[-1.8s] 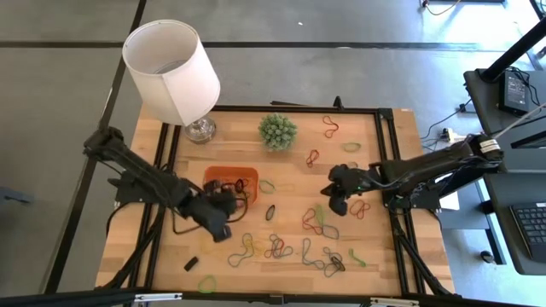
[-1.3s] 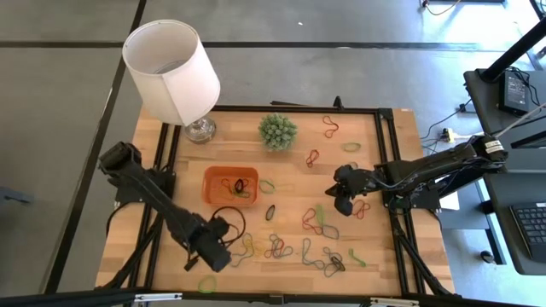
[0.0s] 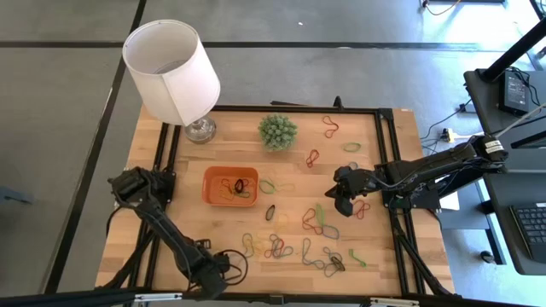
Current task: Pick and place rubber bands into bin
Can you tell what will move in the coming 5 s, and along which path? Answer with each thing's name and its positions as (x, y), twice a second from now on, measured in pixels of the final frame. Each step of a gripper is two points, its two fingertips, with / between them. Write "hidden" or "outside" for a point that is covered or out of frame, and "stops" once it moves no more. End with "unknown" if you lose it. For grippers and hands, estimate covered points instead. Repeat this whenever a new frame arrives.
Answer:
robot's left gripper: (206, 274)/(206, 275) (214, 263)/(214, 263) (223, 189)/(223, 189) (223, 183)/(223, 183) (224, 180)/(223, 185) (229, 165)/(229, 165) (225, 171)/(225, 172) (220, 169)/(220, 169) (221, 166)/(221, 166) stops
robot's right gripper: (325, 196)/(325, 195) (325, 196)/(325, 195) (321, 195)/(321, 194) (317, 190)/(318, 189) (317, 181)/(317, 181) (317, 181)/(317, 181) (317, 168)/(317, 168) (314, 123)/(314, 123) (329, 119)/(332, 118) (329, 121)/(335, 118) (330, 126)/(330, 126)

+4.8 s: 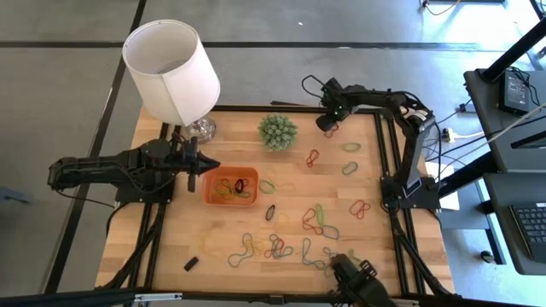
red rubber band: (330, 126) hidden hidden hidden hidden hidden hidden hidden (243, 185) stops
robot's left gripper: (221, 164)/(221, 164) (220, 164)/(220, 164) (220, 164)/(220, 164) (220, 164)/(220, 164) (220, 164)/(220, 164) (220, 164)/(220, 164) (220, 165)/(220, 165) (221, 170)/(221, 170) (227, 172)/(227, 172) (228, 203)/(228, 203) (215, 230)/(215, 231)
robot's right gripper: (330, 126)/(334, 123) (334, 126)/(334, 126) (330, 128)/(330, 128) (284, 156)/(284, 156) (239, 169)/(239, 169) (239, 183)/(239, 183) (241, 186)/(245, 181) (249, 172)/(250, 169) (285, 182)/(285, 182) (320, 186)/(320, 186) (323, 185)/(323, 185)

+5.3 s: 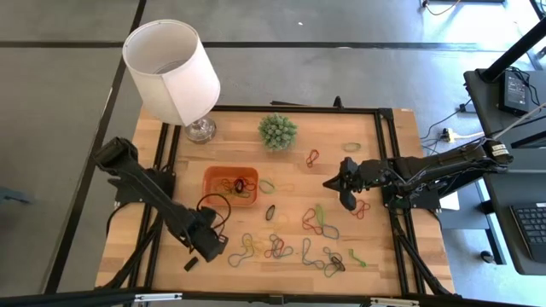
robot's left gripper: (205, 239)/(208, 241) (196, 244)/(201, 246) (204, 246)/(204, 246) (207, 244)/(207, 244) (217, 226)/(217, 226) (218, 185)/(218, 185) (209, 177)/(209, 178) (224, 185)/(224, 185) (227, 189)/(227, 189) (226, 189)/(227, 193) (222, 181)/(222, 186)
robot's right gripper: (323, 186)/(323, 186) (323, 186)/(323, 185) (323, 186)/(323, 185) (323, 186)/(323, 185) (323, 186)/(323, 185) (322, 178)/(322, 178) (321, 172)/(321, 171) (315, 172)/(316, 172) stops

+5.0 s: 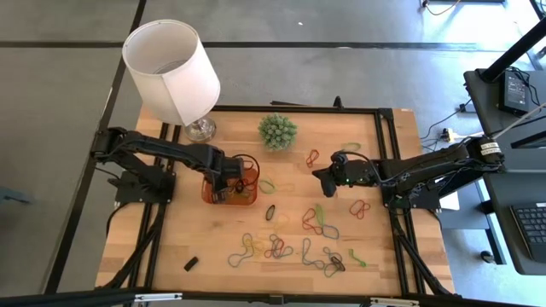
robot's left gripper: (222, 181)/(222, 186) (223, 179)/(224, 183) (213, 172)/(213, 172) (208, 171)/(208, 171) stops
robot's right gripper: (312, 173)/(312, 173) (312, 173)/(312, 173) (312, 173)/(312, 173) (345, 153)/(345, 153) (357, 162)/(362, 162) (355, 168)/(358, 167) (343, 164)/(343, 164) (293, 149)/(293, 149) (239, 166)/(239, 166) (241, 185)/(241, 185) (241, 187)/(242, 183)

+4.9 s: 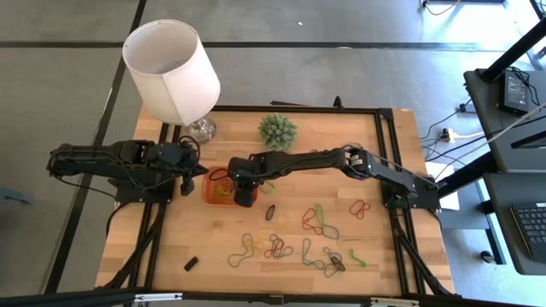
robot's left gripper: (208, 171)/(208, 172) (209, 172)/(209, 172) (210, 177)/(210, 177) (231, 185)/(231, 185) (261, 185)/(261, 186) (279, 187)/(279, 189) (272, 188)/(273, 195) (273, 189)/(273, 190) (280, 183)/(280, 183) (265, 183)/(265, 184) (235, 187)/(235, 187)
robot's right gripper: (241, 187)/(242, 184) (239, 182)/(240, 178) (255, 181)/(255, 181) (295, 187)/(295, 187) (319, 200)/(319, 199) (324, 203)/(325, 203) (324, 204)/(325, 204) (324, 204)/(324, 204) (324, 204)/(324, 204) (323, 203)/(323, 202) (319, 198)/(319, 197)

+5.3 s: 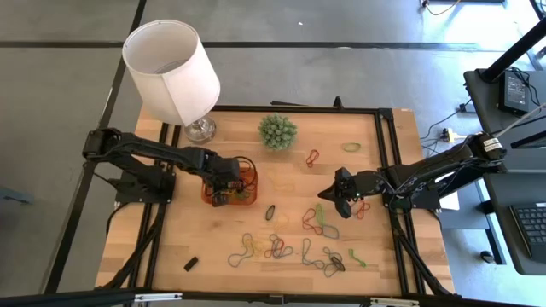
red rubber band: (311, 221) (311, 221) (311, 221) (311, 221) hidden hidden hidden hidden hidden hidden (234, 191)
robot's left gripper: (227, 189)/(227, 189) (226, 186)/(227, 190) (228, 179)/(228, 185) (225, 179)/(225, 179) (225, 179)/(225, 179) (219, 181)/(219, 181) (217, 175)/(217, 175) stops
robot's right gripper: (318, 197)/(318, 196) (315, 189)/(315, 188) (315, 188)/(315, 188) (314, 196)/(314, 195) (306, 217)/(306, 213) (308, 229)/(308, 224) (301, 221)/(301, 221) (268, 187)/(268, 187) (239, 183)/(239, 183) (227, 190)/(228, 188) (233, 189)/(233, 183)

